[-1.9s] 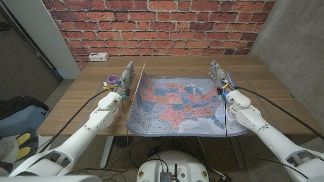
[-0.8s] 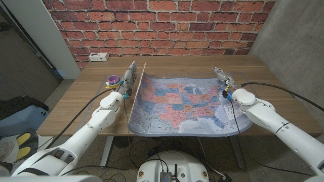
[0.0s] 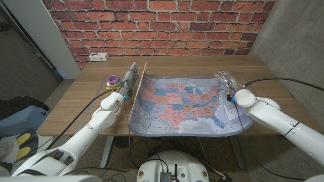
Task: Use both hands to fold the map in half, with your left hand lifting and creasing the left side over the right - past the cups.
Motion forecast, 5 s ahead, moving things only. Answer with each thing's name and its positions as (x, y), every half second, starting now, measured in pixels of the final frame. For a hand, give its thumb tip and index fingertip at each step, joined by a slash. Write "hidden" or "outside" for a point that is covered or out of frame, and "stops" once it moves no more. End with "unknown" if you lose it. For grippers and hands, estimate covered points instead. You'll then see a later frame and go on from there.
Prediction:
left hand: (135, 63)/(137, 68) (135, 63)/(137, 68) (136, 64)/(137, 68) (136, 63)/(138, 68) (137, 63)/(139, 68) (138, 61)/(139, 67) (144, 61)/(143, 65) (146, 65)/(140, 66) (147, 70)/(137, 68) (146, 77)/(135, 75) (144, 84)/(135, 81)
right hand: (215, 75)/(219, 72) (216, 78)/(222, 75) (216, 82)/(224, 77) (219, 89)/(224, 83) (216, 94)/(221, 89) (213, 98)/(218, 93) (211, 99)/(217, 94) (211, 100)/(217, 94) (211, 101)/(217, 94) (209, 101)/(216, 94) (208, 100)/(215, 93)

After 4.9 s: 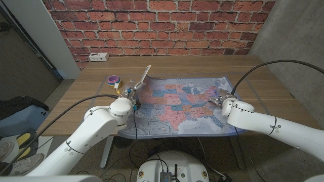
paper US map: (183, 106) (183, 106) (184, 107) (183, 106) (182, 102) (183, 100) (184, 99) (185, 97) (187, 96) (189, 94) (192, 94)
left hand: (144, 84)/(135, 80) (141, 86)/(135, 86) (138, 87)/(137, 89) (136, 85)/(136, 89) (133, 80)/(133, 84) (135, 77)/(135, 81) (138, 74)/(138, 79) (147, 71)/(146, 76) (157, 69)/(155, 73) (166, 67)/(163, 71) (170, 66)/(168, 70)
right hand: (208, 100)/(215, 93) (208, 100)/(215, 93) (207, 98)/(213, 91) (205, 98)/(212, 91) (204, 97)/(210, 90) (203, 95)/(209, 89) (201, 94)/(208, 88) (199, 92)/(206, 87) (197, 92)/(205, 86) stops

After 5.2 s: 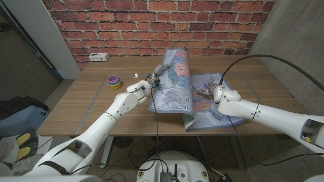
paper US map: (193, 94) (196, 95) (198, 97) (201, 100) (202, 101) (203, 102) (206, 101) (208, 101) (210, 99) stops
left hand: (171, 66)/(170, 70) (175, 67)/(173, 72) (179, 72)/(177, 75) (182, 76)/(180, 79) (182, 78)/(182, 80) (183, 78)/(185, 80) (188, 73)/(188, 80) (193, 67)/(192, 79) (195, 66)/(194, 79) (194, 67)/(195, 79) (193, 69)/(195, 80)
right hand: (196, 92)/(204, 85) (197, 92)/(204, 86) (199, 92)/(204, 86) (200, 92)/(204, 86) (202, 89)/(206, 83) (204, 87)/(209, 78) (206, 83)/(211, 73) (208, 79)/(213, 68) (212, 73)/(217, 63) (216, 67)/(221, 56) (220, 60)/(225, 49)

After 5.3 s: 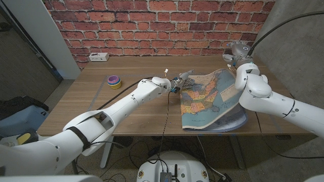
right hand: (223, 57)/(227, 44) (223, 56)/(228, 43) (219, 61)/(224, 51) (216, 67)/(220, 60) (216, 73)/(219, 66) (216, 78)/(220, 72) (216, 83)/(219, 79) (216, 87)/(220, 84) (215, 91)/(219, 87) (215, 93)/(219, 90) (215, 94)/(219, 90)

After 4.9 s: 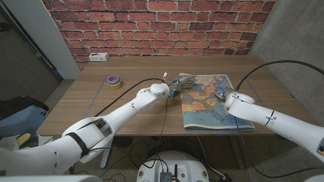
left hand: (196, 75)/(195, 82) (195, 76)/(196, 76) (194, 81)/(196, 78) (193, 85)/(193, 81) (188, 89)/(191, 84) (186, 93)/(191, 87) (184, 97)/(190, 89) (190, 92)/(193, 88) (194, 90)/(195, 87) (192, 96)/(194, 92) (189, 104)/(192, 99)

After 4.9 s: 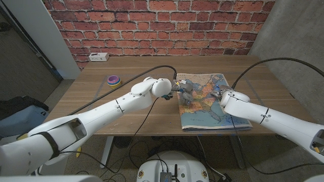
left hand: (189, 103)/(193, 99) (185, 107)/(190, 102) (188, 104)/(191, 99) (189, 102)/(192, 98) (187, 107)/(190, 102) (185, 111)/(188, 107) (182, 115)/(187, 110) (182, 117)/(186, 112) (183, 116)/(187, 111) (185, 107)/(188, 103) (187, 97)/(190, 93)

